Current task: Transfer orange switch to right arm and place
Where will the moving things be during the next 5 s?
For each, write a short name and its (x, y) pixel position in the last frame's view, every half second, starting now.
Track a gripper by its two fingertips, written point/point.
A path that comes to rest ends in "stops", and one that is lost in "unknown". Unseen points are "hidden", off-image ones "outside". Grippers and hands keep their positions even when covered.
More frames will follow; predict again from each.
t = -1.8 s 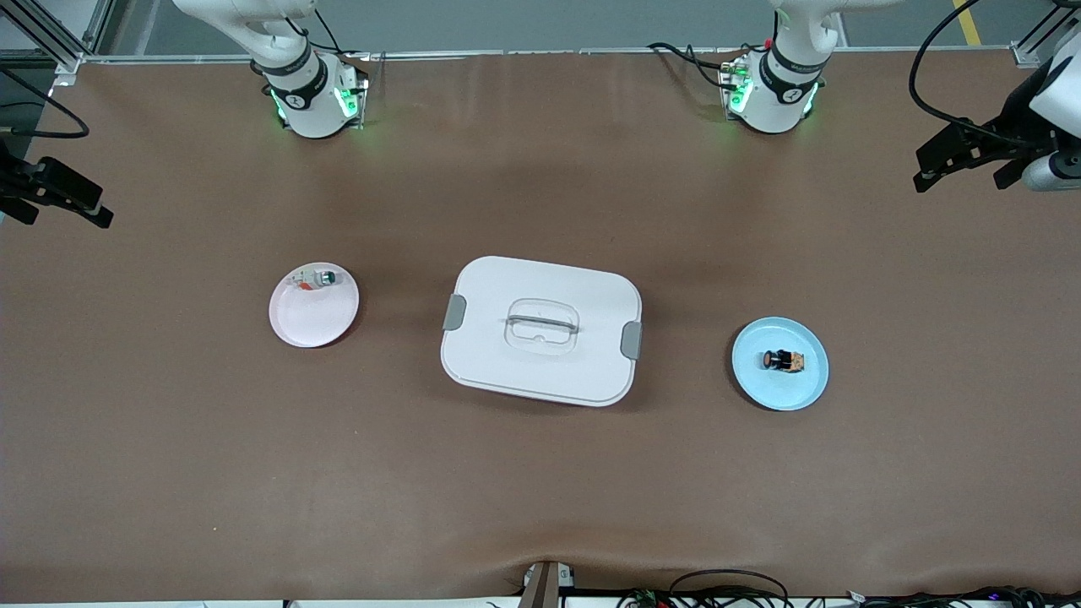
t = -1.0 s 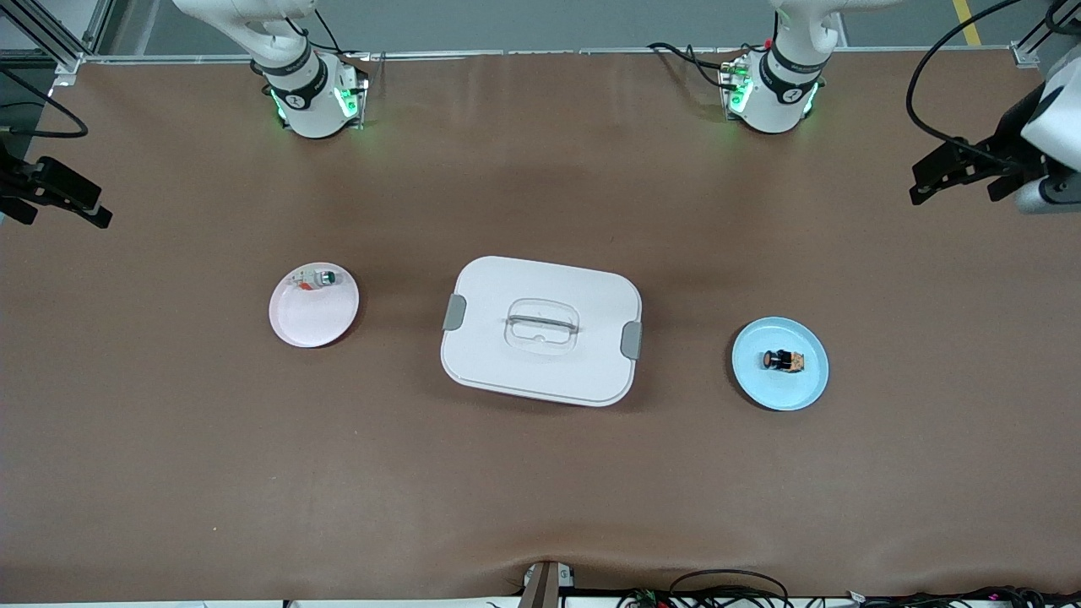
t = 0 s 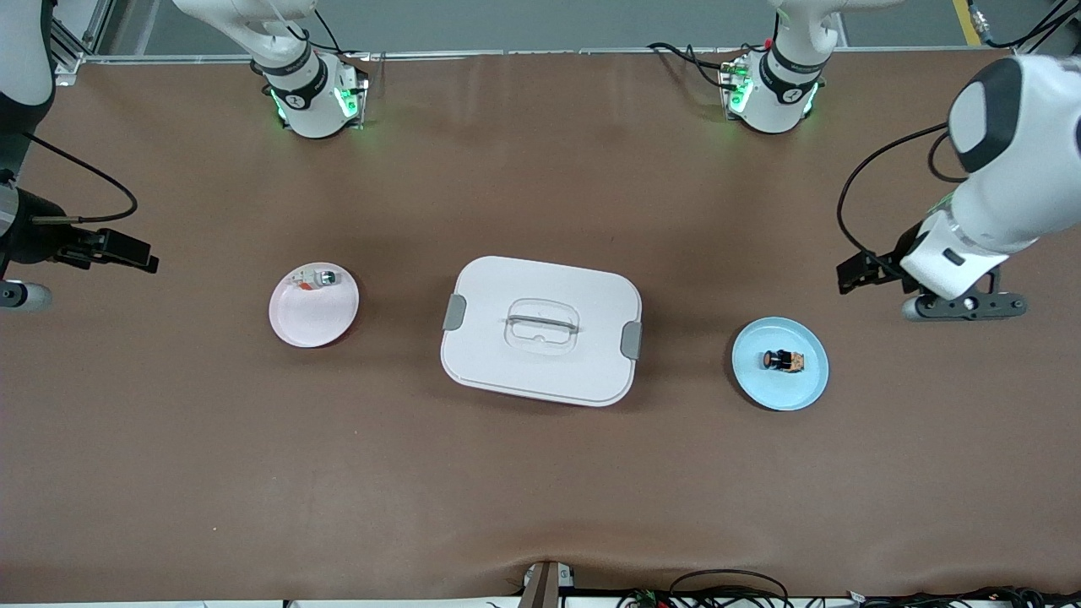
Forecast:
orange and black switch: (784, 361) (784, 361) (784, 361) (784, 361) (784, 361) (784, 361) (784, 361) (786, 358) (789, 355) (784, 350) (730, 338)
robot's left gripper: (845, 288)/(903, 287) (812, 318)/(864, 317) (787, 345)/(834, 344) (776, 354)/(821, 355) (768, 360)/(812, 361) (763, 361)/(807, 362) (765, 363)/(802, 364) (770, 367)/(802, 368) (781, 364)/(816, 364) (772, 356)/(808, 352) (717, 348)/(751, 335)

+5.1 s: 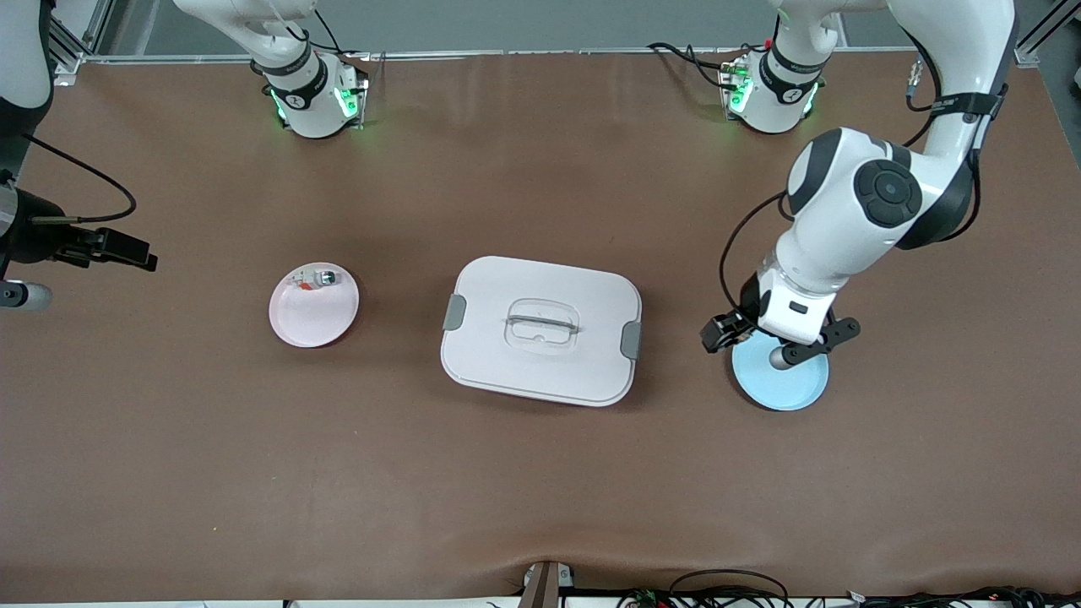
orange and black switch: (721, 336) (644, 316) (567, 289) (517, 268) (490, 243) (484, 238) (481, 236) (479, 234) (478, 233) (478, 237) (475, 246)
robot's left gripper: (707, 347)/(740, 332) (633, 329)/(658, 304) (557, 307)/(574, 274) (508, 288)/(518, 251) (485, 266)/(492, 228) (476, 257)/(484, 218) (476, 257)/(483, 218) (474, 256)/(482, 217) (475, 257)/(483, 218) (476, 257)/(484, 217) (486, 262)/(499, 211)
robot's right gripper: (91, 261)/(152, 264) (92, 261)/(154, 264) (123, 263)/(180, 263) (238, 274)/(271, 267) (355, 266)/(382, 254) (429, 256)/(457, 233) (447, 249)/(477, 224) (459, 243)/(490, 218) (487, 234)/(499, 225) stops

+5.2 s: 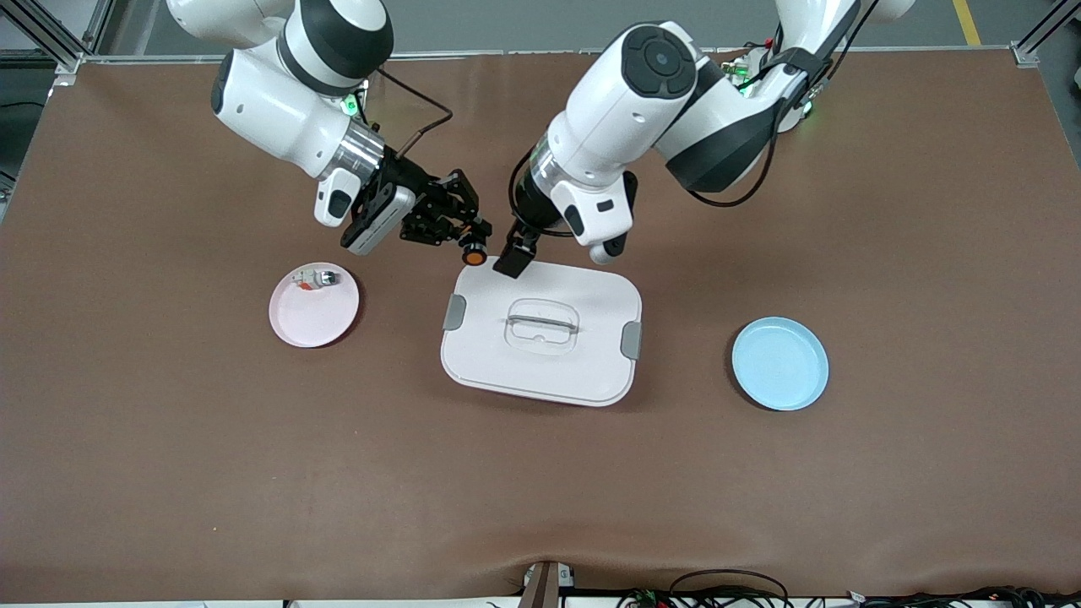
orange and black switch: (473, 250) (409, 263) (373, 277) (342, 294) (342, 298) (325, 304) stops
robot's left gripper: (501, 269)/(518, 219) (581, 292)/(615, 249) (715, 305)/(765, 275) (809, 301)/(871, 282) (871, 284)/(938, 268) (882, 264)/(954, 252) (910, 237)/(984, 231) (909, 210)/(984, 205) (915, 203)/(989, 197) stops
robot's right gripper: (477, 244)/(490, 233) (403, 268)/(415, 253) (360, 283)/(369, 267) (329, 304)/(335, 288) (334, 308)/(339, 294) (311, 313)/(315, 299) (310, 312)/(314, 299) (309, 316)/(314, 295) (300, 322)/(309, 281) (257, 316)/(275, 272) (174, 315)/(208, 272)

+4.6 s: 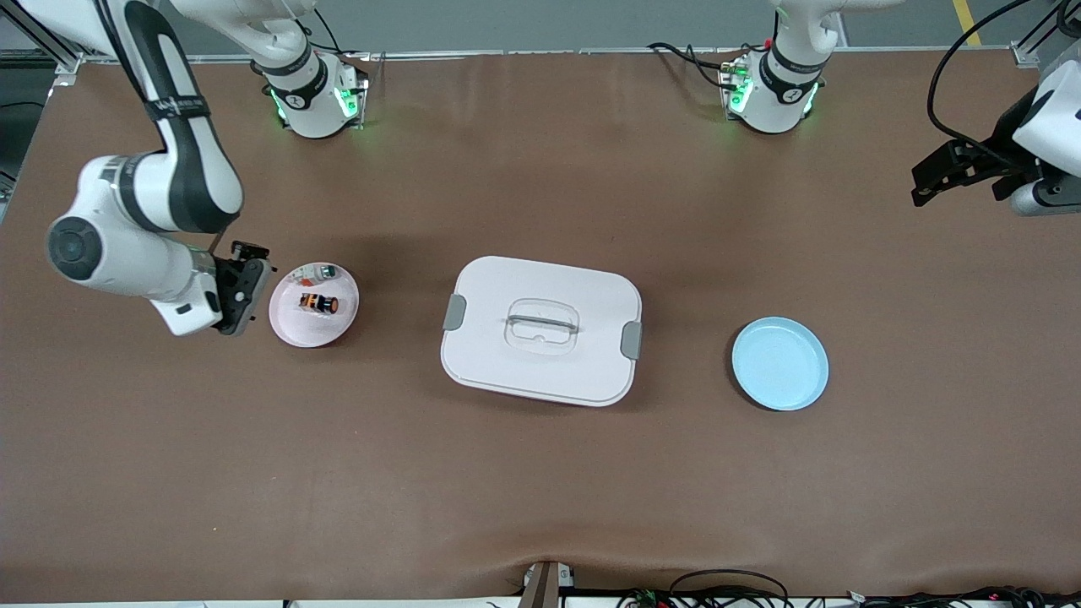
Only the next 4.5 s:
robot's right gripper: (249, 315)/(270, 270) (159, 314)/(195, 271) (82, 282)/(140, 251) (39, 267)/(108, 256) (29, 262)/(99, 263) (32, 254)/(103, 254) (28, 227)/(99, 226) (37, 220)/(108, 219) (42, 212)/(111, 211) (42, 212)/(111, 211)

